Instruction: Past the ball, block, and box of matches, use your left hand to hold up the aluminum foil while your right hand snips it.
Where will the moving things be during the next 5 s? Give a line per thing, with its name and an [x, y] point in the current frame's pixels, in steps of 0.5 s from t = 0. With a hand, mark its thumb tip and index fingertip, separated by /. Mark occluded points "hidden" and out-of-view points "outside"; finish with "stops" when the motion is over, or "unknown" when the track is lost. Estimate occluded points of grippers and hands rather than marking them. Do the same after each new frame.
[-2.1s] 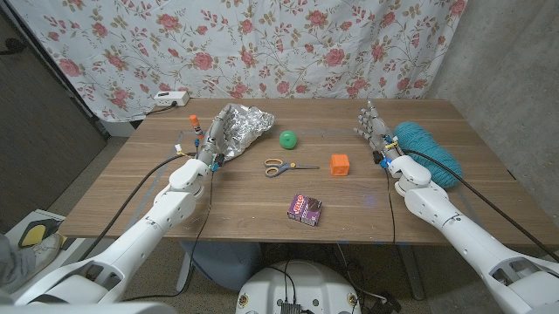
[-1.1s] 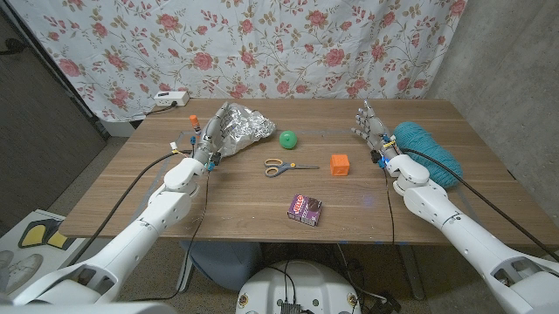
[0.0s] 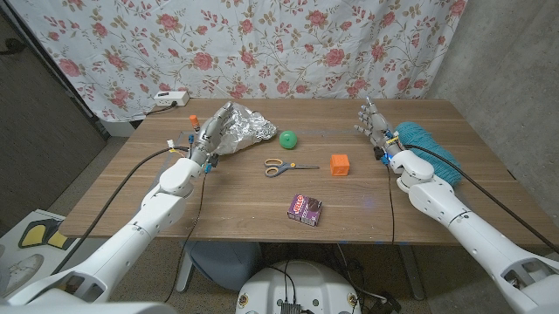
left robot hand: [224, 114]/[231, 101] [227, 115]/[233, 102] [234, 112]/[239, 99] [245, 108]/[246, 98] [256, 106]/[252, 98] [261, 107]/[257, 100] [265, 108]/[260, 102] [269, 109]/[261, 105] [273, 110]/[263, 106] [278, 113]/[266, 106] [281, 119]/[271, 107]

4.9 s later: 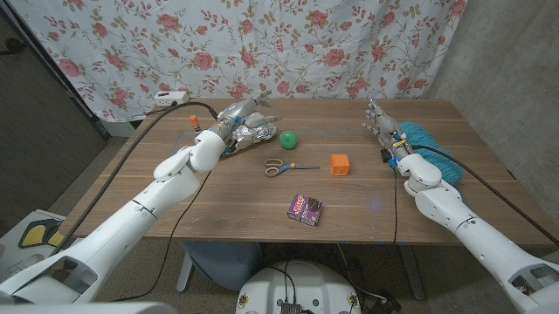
left robot hand: [280, 118]/[270, 106] [283, 123]/[274, 110] [285, 125]/[277, 112] [288, 126]/[280, 114] [290, 131]/[283, 118] [289, 134]/[285, 121] [289, 137]/[288, 124] [291, 140]/[290, 126] [291, 143]/[291, 129] [291, 145]/[292, 133] [291, 147]/[293, 133]

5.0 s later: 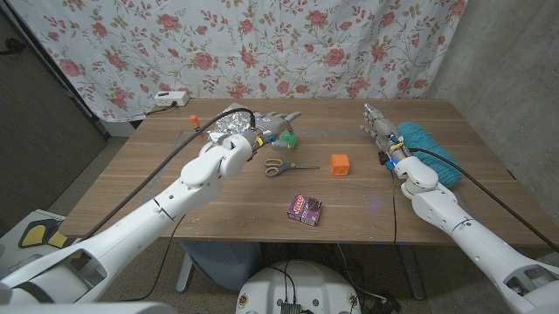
left robot hand: [291, 147]/[293, 133] [291, 150]/[292, 137] [290, 153]/[292, 140] [290, 156]/[292, 143] [290, 158]/[292, 145] [290, 161]/[292, 147] [291, 163]/[292, 149] [291, 165]/[292, 152] [291, 167]/[293, 154] stops

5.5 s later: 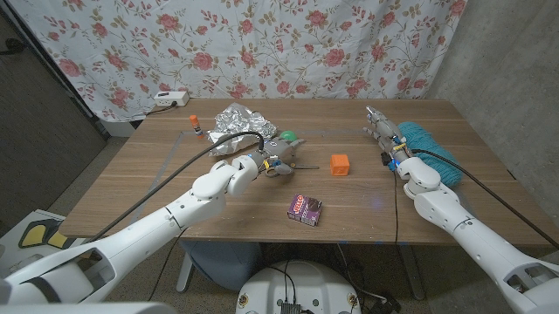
left robot hand: [293, 171]/[294, 158] [293, 172]/[296, 159] [293, 172]/[296, 160] [293, 172]/[295, 163] [293, 172]/[295, 165] [293, 173]/[294, 167] [294, 175]/[294, 170] [294, 175]/[295, 171] [294, 175]/[295, 171] [294, 174]/[293, 169] [292, 168]/[293, 164]

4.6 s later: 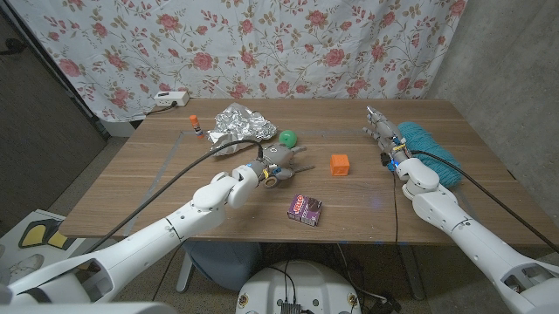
blue and yellow scissors: [284, 174] [284, 169] [284, 160] [284, 152] [284, 145] [285, 139] [285, 132] [287, 127] [290, 123] [291, 118] [293, 111]
left robot hand: [293, 174]/[293, 169] [292, 167]/[292, 162] [292, 158]/[291, 154] [291, 149]/[291, 145] [291, 141]/[291, 137] [292, 133]/[291, 130] [293, 127]/[292, 123] [293, 121]/[293, 117] [295, 115]/[294, 111] [296, 109]/[296, 105] [297, 104]/[296, 100]

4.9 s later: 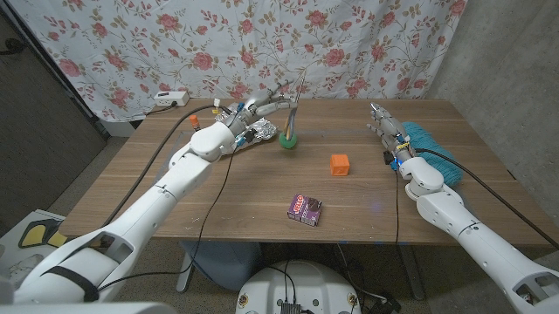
blue and yellow scissors: [293, 113] [294, 107] [296, 103] [297, 99] [299, 97] [301, 94] [301, 92] [302, 90] [301, 89] [302, 87] [304, 85]
left robot hand: [297, 106]/[296, 101] [298, 101]/[298, 97] [300, 96]/[299, 91] [302, 92]/[301, 88] [304, 90]/[303, 85] [305, 87]/[304, 83] [305, 84]/[304, 80] [306, 83]/[305, 79] [305, 81]/[304, 77] [305, 79]/[304, 76] [306, 77]/[306, 73]
right robot hand: [368, 125]/[371, 104] [367, 125]/[371, 104] [367, 124]/[370, 104] [365, 123]/[369, 103] [362, 120]/[367, 100] [360, 117]/[365, 96] [358, 114]/[362, 93] [355, 114]/[358, 92] [353, 115]/[354, 95] [351, 116]/[351, 97] [348, 117]/[348, 96]

